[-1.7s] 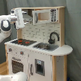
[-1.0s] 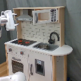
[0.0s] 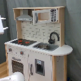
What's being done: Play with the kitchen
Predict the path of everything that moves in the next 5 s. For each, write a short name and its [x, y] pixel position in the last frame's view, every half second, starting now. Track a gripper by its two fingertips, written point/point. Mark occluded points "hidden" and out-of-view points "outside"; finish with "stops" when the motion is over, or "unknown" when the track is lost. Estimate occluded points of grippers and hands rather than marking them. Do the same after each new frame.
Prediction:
gripper: [6, 19]/[8, 26] [1, 25]/[3, 31] outside outside outside outside outside outside outside/[1, 52] outside/[3, 52] outside/[4, 53]

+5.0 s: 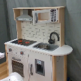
gripper: outside/[4, 53] [4, 51]/[9, 52] [6, 50]/[11, 51] [8, 49]/[13, 50] [4, 49]/[9, 50] [4, 50]/[9, 51] [4, 51]/[10, 53] [7, 53]/[12, 54] [13, 55]/[18, 56] [18, 54]/[23, 56] [20, 53]/[24, 56]

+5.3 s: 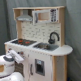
gripper: [20, 53]/[24, 57] [19, 51]/[23, 56] [14, 52]/[19, 57] [9, 54]/[14, 59] [7, 55]/[11, 60] [5, 56]/[9, 62] [7, 56]/[11, 63] [8, 57]/[11, 64] [9, 58]/[11, 65] [10, 59]/[11, 66] [12, 59]/[12, 66]

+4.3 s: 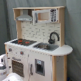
gripper: [9, 58]/[11, 66] [11, 59]/[11, 66] [14, 59]/[14, 65] [16, 58]/[16, 64] [18, 57]/[18, 63] [12, 57]/[12, 64] [9, 55]/[10, 62] [8, 51]/[9, 58] [8, 47]/[10, 54] [9, 44]/[11, 52] [9, 41]/[12, 48]

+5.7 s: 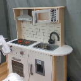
gripper: [8, 39]/[12, 46] [7, 38]/[11, 44] [6, 37]/[10, 43] [5, 39]/[9, 43] [5, 38]/[9, 42] [5, 33]/[9, 37] [4, 28]/[8, 32] [4, 25]/[7, 30] [4, 22]/[7, 28] [5, 21]/[8, 28] [6, 21]/[9, 28]

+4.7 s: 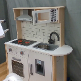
gripper: [6, 21]/[9, 28] [7, 21]/[9, 28] [8, 20]/[11, 28] [12, 18]/[14, 27] [17, 17]/[19, 26] [21, 17]/[24, 26] [26, 15]/[28, 25] [30, 15]/[32, 25] [35, 16]/[37, 25] [38, 16]/[39, 25] [39, 20]/[39, 20]

